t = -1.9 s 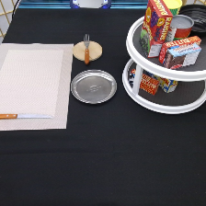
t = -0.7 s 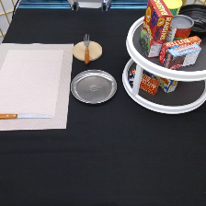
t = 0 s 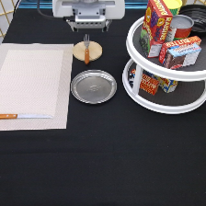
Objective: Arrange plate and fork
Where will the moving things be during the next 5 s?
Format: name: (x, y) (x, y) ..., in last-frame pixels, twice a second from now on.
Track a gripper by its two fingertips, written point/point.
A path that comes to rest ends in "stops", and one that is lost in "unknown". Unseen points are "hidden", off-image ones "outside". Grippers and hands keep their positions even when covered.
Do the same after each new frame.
round metal plate: (94, 87) (94, 87) (94, 87) (94, 87) (94, 87) (94, 87) (93, 86) (88, 86) (78, 86) (67, 84) (56, 83)
gripper: (78, 32)/(103, 31) (75, 46)/(99, 42) (75, 60)/(99, 55) (75, 72)/(98, 68) (80, 80)/(102, 76) (82, 85)/(102, 81) (80, 86)/(101, 83) (74, 86)/(95, 83) (64, 85)/(85, 84) (54, 86)/(75, 85) (42, 88)/(64, 89)

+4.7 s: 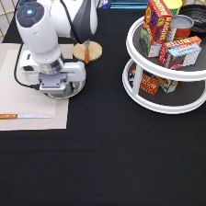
round metal plate: (62, 83) (51, 82) (41, 82) (30, 82) (25, 82) stops
gripper: (49, 87)/(70, 87) (38, 89)/(59, 90) (27, 88)/(49, 90) (16, 87)/(37, 90) (10, 86)/(31, 90) (13, 84)/(36, 87) (17, 71)/(42, 74) (26, 59)/(51, 62) (42, 46)/(66, 47) (62, 43)/(85, 42) (72, 45)/(93, 43)

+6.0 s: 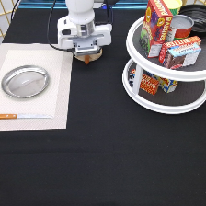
fork with wooden handle: (87, 50) (87, 50) (87, 50) (87, 50) (89, 49) (84, 42) (82, 40) (80, 39) (77, 38) (66, 38) (55, 38)
gripper: (76, 55)/(95, 53) (78, 56)/(96, 54) (78, 56)/(97, 55) (81, 56)/(96, 55) (86, 56)/(90, 56) (83, 49)/(87, 49) (76, 48)/(80, 48) (76, 46)/(79, 47) (70, 41)/(72, 43) (58, 40)/(60, 42) (46, 39)/(48, 41)

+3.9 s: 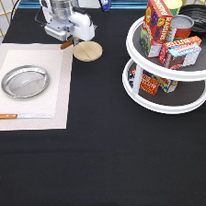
fork with wooden handle: (79, 38) (68, 38) (57, 38) (48, 39) (41, 43) (37, 46) (37, 49) (36, 48) (36, 48) (37, 49) (36, 50)
gripper: (71, 42)/(74, 44) (61, 40)/(62, 42) (48, 39)/(49, 41) (38, 38)/(39, 41) (31, 41)/(32, 44) (27, 47)/(27, 50) (28, 48)/(28, 51) (27, 47)/(27, 50) (28, 48)/(28, 51) (29, 49)/(29, 52) (28, 49)/(28, 52)

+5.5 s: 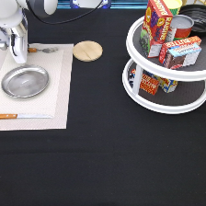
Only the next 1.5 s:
gripper: (27, 49)/(27, 52) (27, 50)/(27, 53) (26, 39)/(23, 51) unknown

